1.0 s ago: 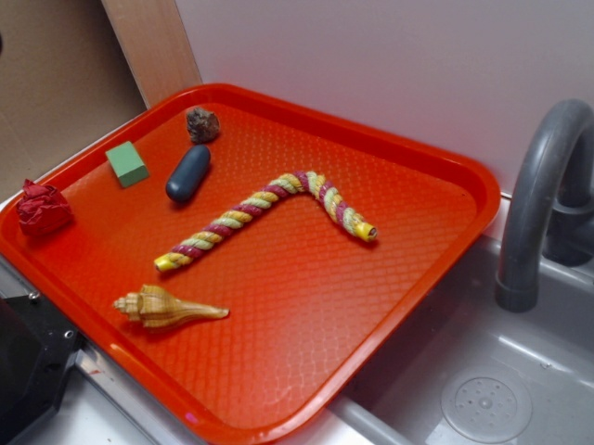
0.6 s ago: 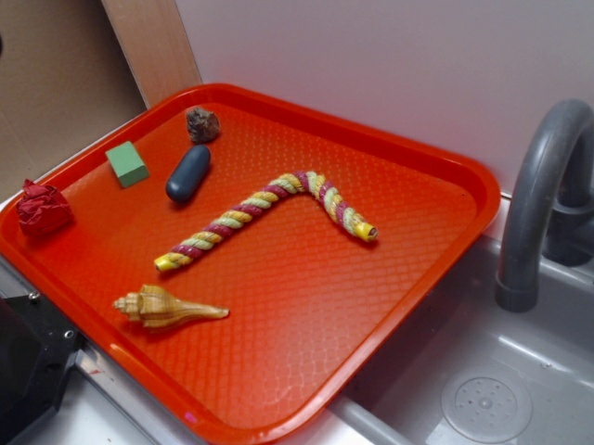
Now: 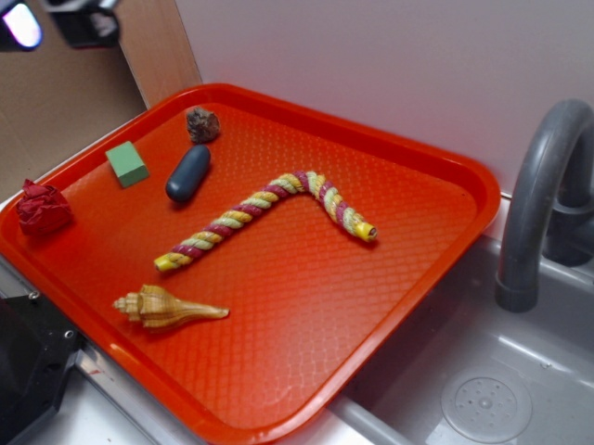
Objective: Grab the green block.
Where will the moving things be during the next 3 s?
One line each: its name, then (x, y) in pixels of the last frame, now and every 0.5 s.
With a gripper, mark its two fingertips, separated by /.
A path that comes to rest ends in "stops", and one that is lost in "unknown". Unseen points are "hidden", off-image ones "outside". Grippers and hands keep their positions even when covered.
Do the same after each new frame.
green block: (127, 164) (127, 164) (130, 162) (138, 158) (139, 148) (127, 127) (151, 70)
robot's right gripper: (32, 51)/(95, 49) (70, 89)/(135, 74) (73, 152)/(133, 136) (110, 177)/(164, 159) (123, 174)/(164, 165) (111, 142)/(152, 144) (141, 67)/(186, 76)

